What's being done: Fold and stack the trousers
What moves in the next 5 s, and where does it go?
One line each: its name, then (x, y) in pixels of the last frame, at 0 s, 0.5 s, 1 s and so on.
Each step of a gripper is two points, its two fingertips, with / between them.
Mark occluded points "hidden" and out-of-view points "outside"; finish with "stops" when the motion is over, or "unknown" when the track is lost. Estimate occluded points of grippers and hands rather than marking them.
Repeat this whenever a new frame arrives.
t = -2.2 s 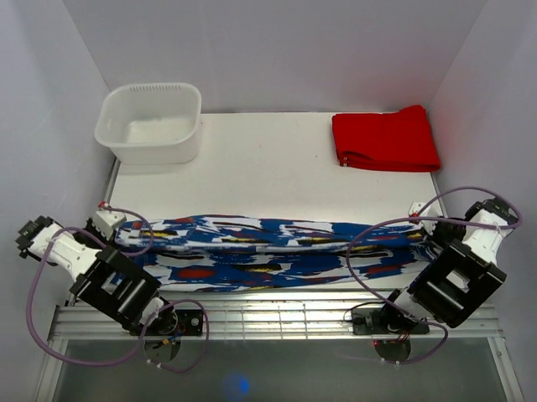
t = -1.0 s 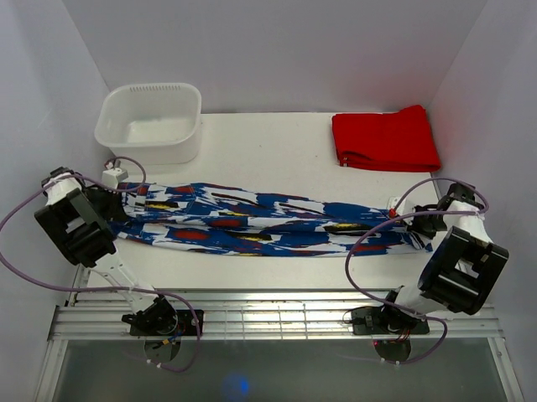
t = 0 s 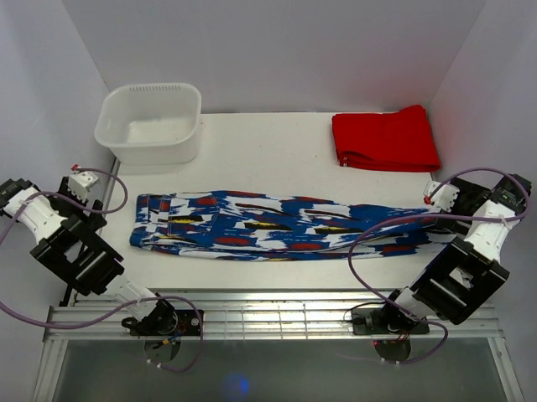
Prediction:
blue patterned trousers: (274, 228) (275, 228) (271, 228) (260, 227) stops
robot's left gripper: (89, 205)/(108, 221) (159, 215)/(169, 223) (150, 232)/(151, 232) (133, 208)/(147, 217) (152, 216)/(166, 225) (156, 221)/(169, 228) (157, 225)/(170, 230) (157, 230)/(167, 233) stops
robot's right gripper: (451, 221)/(463, 196) (449, 240)/(459, 215) (447, 223)/(466, 201) (427, 220)/(447, 217) (416, 234)/(436, 227) (420, 240)/(429, 221) (413, 246)/(415, 234) (415, 212)/(415, 212) (421, 255)/(426, 229) (447, 216)/(464, 194) (415, 231)/(430, 234)

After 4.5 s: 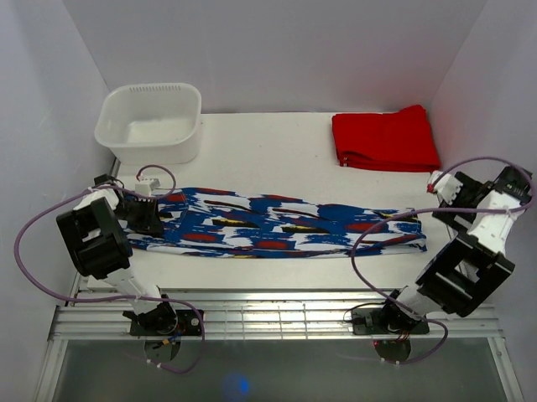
robot's left gripper: (158, 230)/(164, 231) (158, 230)/(165, 232) (159, 230)/(166, 231) (159, 230)/(166, 231) (159, 230)/(166, 231) (158, 230)/(169, 232) (165, 216)/(171, 225) (190, 238)/(191, 248) (197, 240)/(198, 250) (198, 238)/(199, 244) (197, 237)/(197, 237)
robot's right gripper: (448, 223)/(463, 198) (417, 231)/(431, 233) (416, 222)/(427, 226) (415, 221)/(415, 221) (419, 205)/(420, 205) (415, 212)/(429, 211) (387, 195)/(396, 187) (298, 242)/(298, 234) (286, 249)/(287, 241) (286, 241)/(286, 241) (286, 241)/(286, 241)

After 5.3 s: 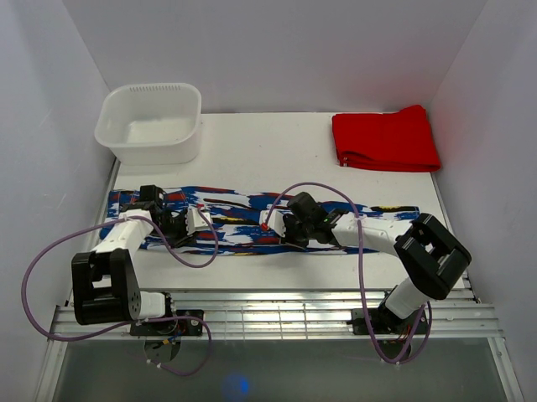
blue patterned trousers: (258, 224) (258, 224) (258, 224) (258, 224) (258, 224) (258, 224) (257, 225) (255, 229) (257, 231) (259, 234) (260, 237)
robot's left gripper: (197, 236)/(197, 242) (196, 237)/(197, 241) (196, 240)/(196, 240) (197, 235)/(197, 235) (197, 231)/(197, 231) (195, 225)/(195, 225) (190, 230)/(190, 230) (190, 257)/(191, 264) (175, 196)/(188, 212) (174, 194)/(191, 202) (190, 176)/(202, 185)
robot's right gripper: (287, 241)/(287, 241) (286, 239)/(286, 239) (287, 244)/(288, 240) (285, 250)/(287, 237) (283, 248)/(285, 237) (285, 241)/(285, 241) (286, 235)/(286, 235) (288, 254)/(289, 240) (302, 234)/(309, 213) (320, 238)/(325, 223) (285, 184)/(293, 162)

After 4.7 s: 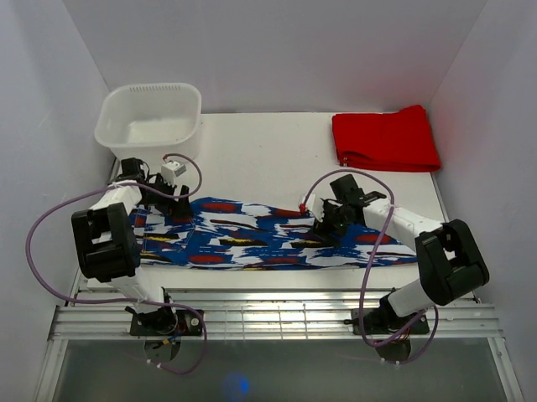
robot's left gripper: (178, 204)/(194, 213) (199, 186)/(209, 191) (212, 196)/(212, 196) (210, 213)/(210, 213) (209, 245)/(209, 245) (209, 244)/(209, 244) (196, 214)/(205, 231) (194, 184)/(204, 191) (209, 213)/(218, 221) (202, 216)/(207, 219) (204, 212)/(204, 212)
robot's right gripper: (322, 243)/(327, 224) (272, 176)/(281, 159) (264, 190)/(273, 178) (261, 191)/(266, 184) (240, 207)/(242, 202) (235, 231)/(241, 216) (235, 235)/(244, 213) (234, 233)/(244, 211) (232, 229)/(243, 207) stops

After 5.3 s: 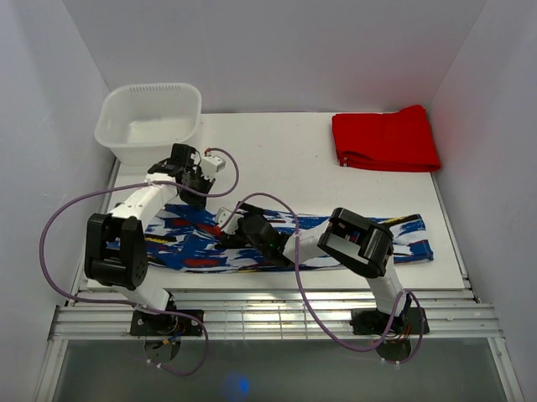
robot's left gripper: (203, 205)/(203, 205) (197, 202)/(202, 206) (204, 185)/(218, 194) (206, 208)/(217, 220) (194, 194)/(202, 202) (200, 198)/(202, 201) (206, 202)/(211, 207) (206, 225)/(206, 225) (206, 224)/(206, 224) (206, 222)/(206, 222) (197, 191)/(197, 191)
robot's right gripper: (234, 228)/(245, 206) (235, 226)/(247, 205) (237, 226)/(247, 204) (237, 225)/(247, 204) (237, 225)/(247, 204) (238, 226)/(247, 204) (238, 229)/(244, 209) (240, 230)/(242, 212) (252, 227)/(259, 202) (266, 261)/(266, 261) (260, 254)/(260, 254)

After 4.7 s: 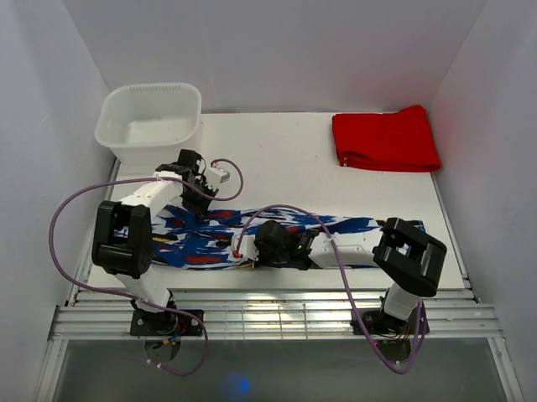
blue patterned trousers: (260, 239) (257, 234) (256, 236) (264, 241) (262, 236) (268, 222) stops
robot's left gripper: (205, 218)/(205, 218) (194, 183)/(194, 183) (179, 148)/(195, 154) (195, 179)/(205, 182) (201, 209)/(210, 206) (180, 174)/(198, 175) (164, 221)/(172, 211) (141, 220)/(148, 212) (152, 214)/(165, 212) (148, 224)/(161, 220) (145, 223)/(158, 218)
robot's right gripper: (263, 256)/(263, 256) (260, 255)/(260, 255) (259, 262)/(260, 255) (284, 248)/(289, 235) (299, 244)/(304, 239) (328, 220)/(342, 208) (369, 214)/(380, 219) (381, 220)/(391, 226) (424, 217)/(445, 218) (426, 230)/(444, 232) (422, 230)/(422, 230)

